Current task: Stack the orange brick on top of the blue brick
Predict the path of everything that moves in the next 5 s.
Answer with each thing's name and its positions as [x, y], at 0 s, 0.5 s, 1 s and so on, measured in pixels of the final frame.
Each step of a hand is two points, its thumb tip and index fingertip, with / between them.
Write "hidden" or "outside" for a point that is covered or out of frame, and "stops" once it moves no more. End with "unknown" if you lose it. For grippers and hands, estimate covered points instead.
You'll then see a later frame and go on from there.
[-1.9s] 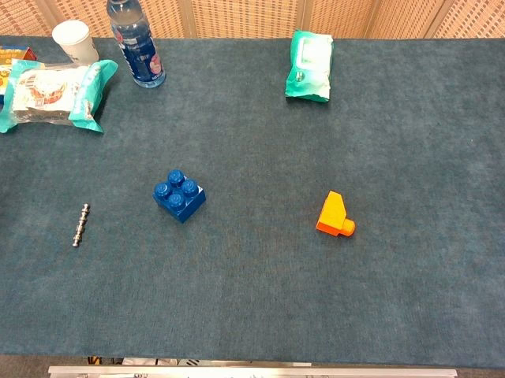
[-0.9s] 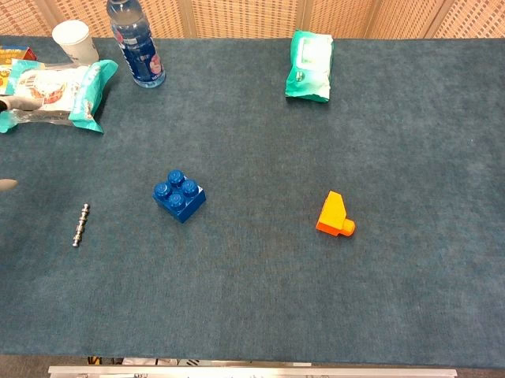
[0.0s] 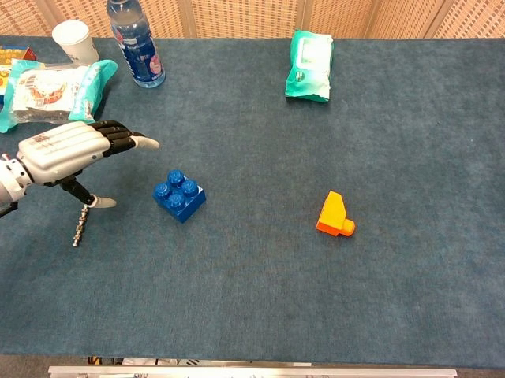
blue brick: [180, 196] [180, 196] [200, 194] [226, 194] [241, 194] stops
orange brick: [335, 216] [335, 216] [335, 216] [335, 216] [335, 216] [335, 216] [335, 216] [335, 216] [331, 216] [316, 220] [311, 224]
left robot hand: [114, 203]/[158, 145] [147, 198]/[189, 143] [174, 192]/[215, 137] [200, 190]/[240, 134] [193, 177]/[231, 117] [114, 153]/[138, 80] outside outside outside outside outside
right robot hand: outside outside outside outside outside outside [446, 184]/[409, 139] [407, 220]/[366, 188] [385, 231]/[345, 204] [350, 228]/[313, 202] [349, 219]/[312, 193]

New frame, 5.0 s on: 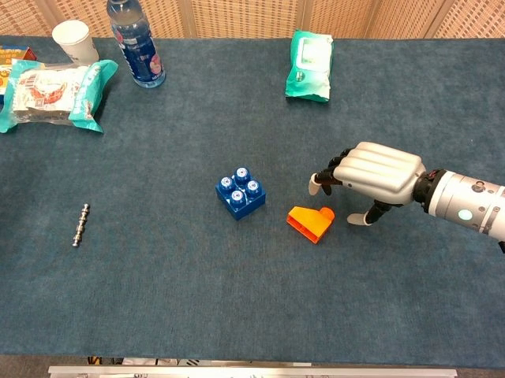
orange brick: [311, 224] [311, 224] [307, 225] [305, 226] [303, 224] [312, 208] [339, 167] [341, 152] [335, 147] stops
right robot hand: [349, 219]/[312, 193] [342, 222]/[321, 206] [335, 220]/[317, 208] [330, 221]/[312, 209] [327, 219]/[308, 208] [334, 202]/[316, 193] [359, 159]/[340, 152] [358, 145]/[340, 138] [355, 145]/[330, 134] [365, 150]/[315, 130] [382, 159]/[346, 120]

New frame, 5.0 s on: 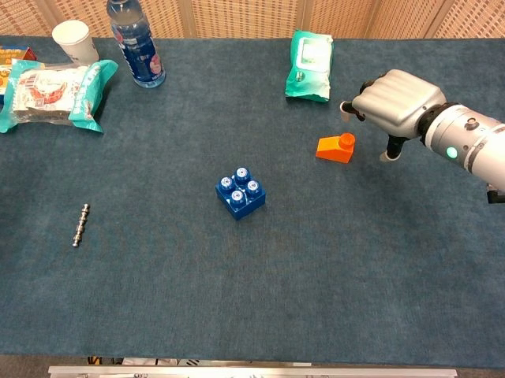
orange brick: [335, 148] [335, 148] [332, 153] [331, 154] [331, 155] [331, 156] [332, 156] [328, 153] [305, 152] [272, 158] [246, 164]
right robot hand: [382, 159]/[346, 120] [363, 165]/[329, 128] [341, 181]/[305, 146] [346, 174]/[309, 138] [345, 167]/[318, 142] [340, 165]/[321, 146] [338, 163]/[323, 149] [334, 159]/[320, 146] [312, 159]/[297, 144] [279, 165]/[262, 151] [253, 169]/[237, 156]

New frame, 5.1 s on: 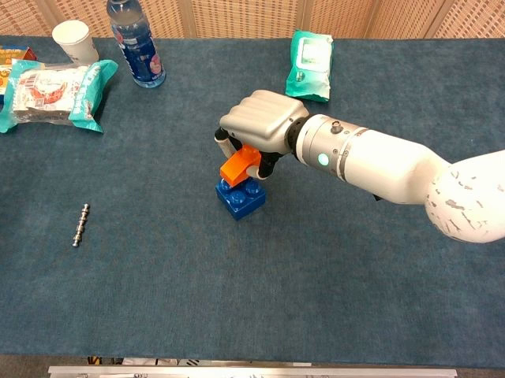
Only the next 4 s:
orange brick: [241, 165] [237, 167] [232, 173] [232, 175] [233, 177] [233, 178] [228, 178] [231, 182] [231, 182]
right robot hand: [248, 170]/[232, 157] [245, 172]/[229, 159] [239, 179]/[223, 165] [239, 179]/[223, 166] [241, 182]/[224, 169] [240, 180]/[221, 166] [235, 166]/[204, 146] [311, 111]/[282, 83] [442, 77]/[423, 46]

